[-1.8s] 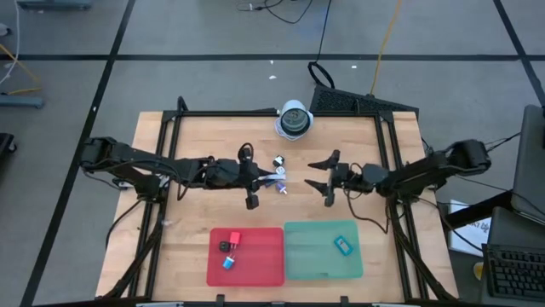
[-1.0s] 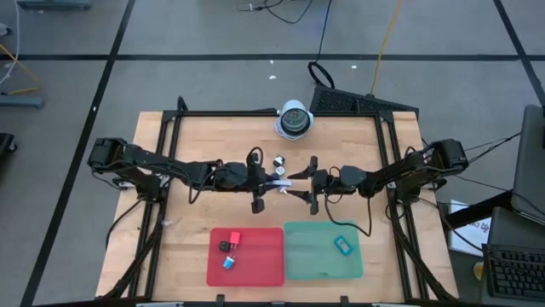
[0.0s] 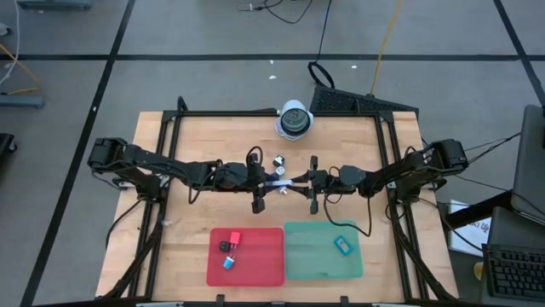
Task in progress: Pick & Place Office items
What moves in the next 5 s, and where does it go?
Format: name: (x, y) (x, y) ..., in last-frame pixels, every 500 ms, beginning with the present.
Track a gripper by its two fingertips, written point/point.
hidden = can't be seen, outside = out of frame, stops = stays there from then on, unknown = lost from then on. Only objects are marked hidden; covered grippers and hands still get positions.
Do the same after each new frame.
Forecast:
white MP3 player: (282, 182) (283, 184) (286, 184) (301, 180) (310, 200) (324, 226) (334, 242) (326, 244) (319, 246) stops
robot's left gripper: (279, 179)/(280, 185) (255, 170)/(257, 181) (227, 167)/(229, 180) (214, 164)/(215, 176) stops
robot's right gripper: (287, 186)/(287, 182) (287, 186)/(287, 183) (291, 186)/(291, 182) (306, 182)/(306, 178) (315, 197)/(314, 194) (330, 227)/(328, 225) (339, 240)/(337, 237) (340, 241)/(336, 236) (333, 231)/(330, 225) (328, 190)/(328, 184) (292, 184)/(295, 175)

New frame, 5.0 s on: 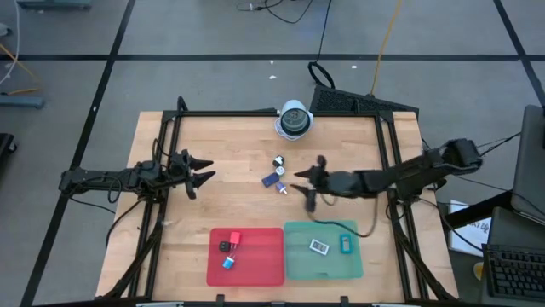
robot's left gripper: (214, 163)/(216, 172) (214, 163)/(216, 172) (214, 163)/(216, 172) (214, 162)/(215, 171) (213, 162)/(215, 170) (217, 157)/(219, 163) (235, 168)/(237, 173) (266, 173)/(271, 182) (276, 176)/(281, 184) stops
robot's right gripper: (292, 184)/(295, 175) (278, 193)/(285, 179) (280, 188)/(284, 179) (281, 187)/(283, 181) (290, 180)/(291, 173) (285, 183)/(285, 176) (277, 187)/(277, 180) (278, 186)/(278, 179) (279, 184)/(279, 176) stops

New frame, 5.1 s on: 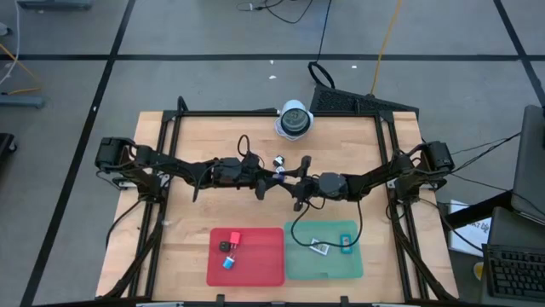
purple charger plug: (278, 177) (278, 176) (278, 165) (278, 201) (252, 240) (244, 249) (241, 245) (239, 242) (244, 245) stops
robot's left gripper: (278, 174)/(281, 179) (278, 173)/(280, 177) (276, 162)/(279, 166) (276, 197)/(274, 204) (254, 236)/(250, 243) (246, 245)/(242, 253) (242, 242)/(239, 250) (242, 238)/(238, 247) (243, 237)/(241, 243) (238, 208)/(237, 213) (231, 167)/(232, 172)
robot's right gripper: (277, 182)/(279, 174) (278, 182)/(279, 174) (281, 185)/(284, 173) (301, 174)/(304, 164) (309, 167)/(312, 158) stops

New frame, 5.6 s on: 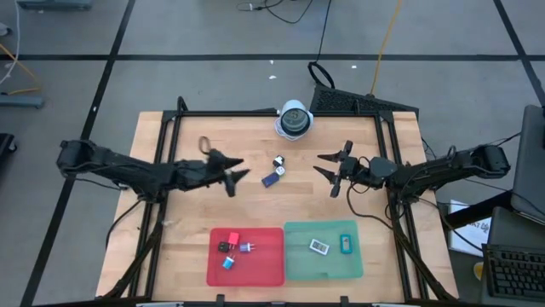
dark blue MP3 player: (271, 180) (271, 180) (271, 180) (270, 180) (271, 182) (274, 189) (278, 190) (278, 192) (278, 194) (278, 194) (284, 193)
robot's left gripper: (244, 161)/(249, 170) (262, 166)/(270, 177) (262, 172)/(270, 183) (262, 175)/(268, 187) (264, 180)/(267, 187) (270, 187)/(273, 193) (278, 189)/(279, 195) (279, 192)/(280, 197) (277, 192)/(279, 199) (277, 186)/(279, 195) (264, 169)/(266, 183)
robot's right gripper: (314, 165)/(317, 156) (314, 166)/(317, 157) (314, 166)/(317, 157) (314, 166)/(317, 157) (314, 166)/(317, 157) (312, 168)/(315, 159) (300, 188)/(301, 177) (280, 196)/(281, 182) (278, 197)/(278, 189) (278, 195)/(278, 191) (286, 192)/(286, 189)

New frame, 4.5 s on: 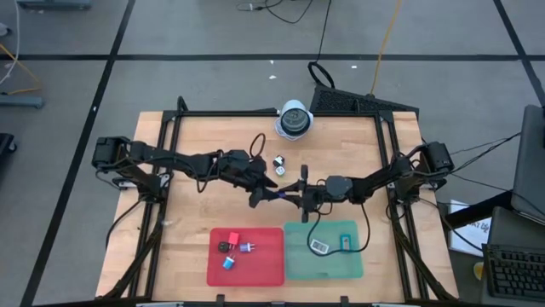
dark blue MP3 player: (278, 194) (284, 193) (298, 213) (313, 230) (324, 238) stops
robot's left gripper: (277, 186)/(279, 195) (264, 169)/(266, 183) (240, 157)/(245, 171) (226, 152)/(230, 166) (226, 152)/(230, 164) (226, 150)/(229, 162) (231, 160)/(234, 170) (255, 166)/(261, 177) (276, 163)/(284, 176) (276, 162)/(285, 174) (274, 168)/(280, 177)
robot's right gripper: (278, 195)/(278, 191) (286, 192)/(286, 189) (299, 204)/(299, 201) (314, 229)/(312, 226) (330, 239)/(327, 235) (334, 237)/(331, 233) (333, 232)/(330, 228) (318, 186)/(319, 177) stops

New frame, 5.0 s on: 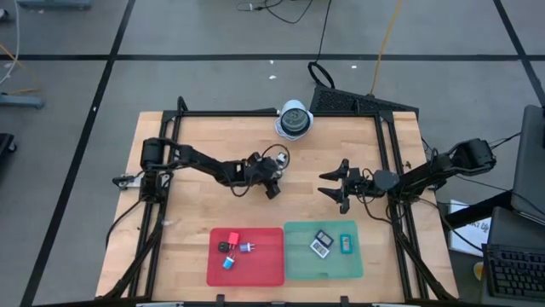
white charger plug: (279, 171) (282, 170) (282, 170) (282, 170) (283, 169) (283, 169) (282, 169) (282, 169) (285, 169) (288, 169) (290, 173)
robot's left gripper: (274, 168)/(280, 177) (278, 172)/(280, 175) (276, 167)/(283, 176) (278, 164)/(287, 174) (280, 164)/(288, 174) (274, 150)/(279, 162) (264, 150)/(269, 164) (264, 152)/(269, 165) (264, 153)/(269, 166) (264, 155)/(269, 168) (277, 167)/(280, 181)
robot's right gripper: (317, 188)/(318, 177) (317, 188)/(318, 177) (317, 188)/(318, 177) (317, 188)/(318, 177) (317, 188)/(318, 177) (303, 176)/(307, 167) (282, 176)/(287, 166) (276, 176)/(280, 167) (278, 175)/(280, 169) (282, 171)/(283, 164) (292, 184)/(291, 177)

